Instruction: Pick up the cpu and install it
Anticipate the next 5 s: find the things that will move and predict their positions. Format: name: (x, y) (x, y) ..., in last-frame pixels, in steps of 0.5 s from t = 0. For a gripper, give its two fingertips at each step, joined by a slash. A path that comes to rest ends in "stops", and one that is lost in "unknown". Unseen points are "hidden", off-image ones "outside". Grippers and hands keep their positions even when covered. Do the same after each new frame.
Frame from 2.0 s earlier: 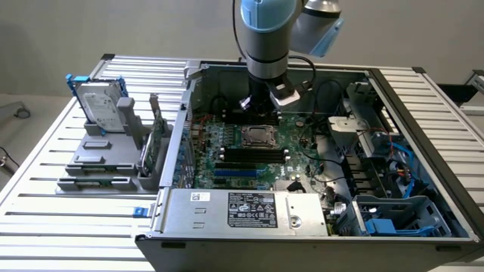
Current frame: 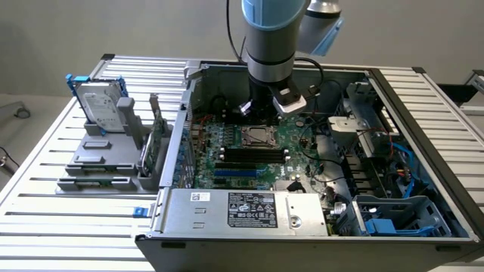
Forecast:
gripper: (268, 123)/(268, 123) (268, 125)/(268, 125) (268, 125)/(268, 125) (269, 125)/(269, 125) (268, 127)/(269, 127) (264, 129)/(264, 129) (256, 130)/(257, 130) (253, 132)/(253, 132) (252, 132)/(253, 132) stops

